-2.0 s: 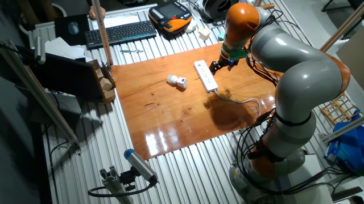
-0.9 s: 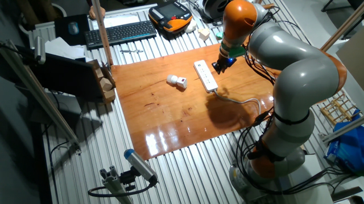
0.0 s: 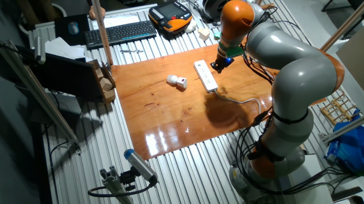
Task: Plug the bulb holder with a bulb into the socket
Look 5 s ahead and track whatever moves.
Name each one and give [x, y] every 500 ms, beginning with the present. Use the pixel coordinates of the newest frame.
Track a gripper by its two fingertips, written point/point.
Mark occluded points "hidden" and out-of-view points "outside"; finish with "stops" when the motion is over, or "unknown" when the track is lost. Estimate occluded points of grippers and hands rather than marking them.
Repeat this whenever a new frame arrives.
gripper: [218, 72]/[218, 72] [216, 73]/[216, 73] [215, 72]/[215, 72] [214, 72]/[214, 72] [213, 72]/[213, 72] [210, 74]/[210, 74] [206, 76]/[206, 76] [202, 78]/[202, 78] [199, 79]/[199, 79] stops

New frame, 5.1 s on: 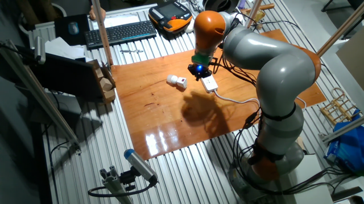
gripper: [197, 80]/[197, 80] [197, 80]/[197, 80] [197, 80]/[197, 80] [196, 79]/[196, 79] [194, 80]/[194, 80] [193, 80]/[193, 80] [189, 81]/[189, 81] [187, 81]/[187, 81] [185, 82]/[185, 82] [183, 82]/[183, 82] [183, 83]/[183, 83]

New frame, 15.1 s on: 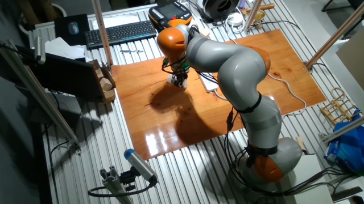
white bulb holder with bulb: [177, 81] [177, 81] [177, 81] [177, 80] [177, 80] [177, 80] [179, 80] [182, 81] [185, 81] stops
gripper: [185, 80]/[181, 87] [185, 80]/[181, 87] [185, 81]/[182, 87] [186, 79]/[184, 85] [185, 78]/[185, 84] [185, 77]/[186, 83] [186, 76]/[188, 83] [188, 75]/[191, 81] [189, 76]/[194, 81] stops

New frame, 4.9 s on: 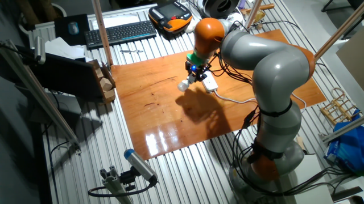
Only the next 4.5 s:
white bulb holder with bulb: [187, 83] [188, 80] [193, 75] [195, 74] [197, 73] stops
gripper: [190, 76]/[195, 81] [191, 74]/[196, 80] [198, 70]/[202, 75] [201, 68]/[204, 74] [202, 68]/[205, 73] [204, 68]/[207, 74] stops

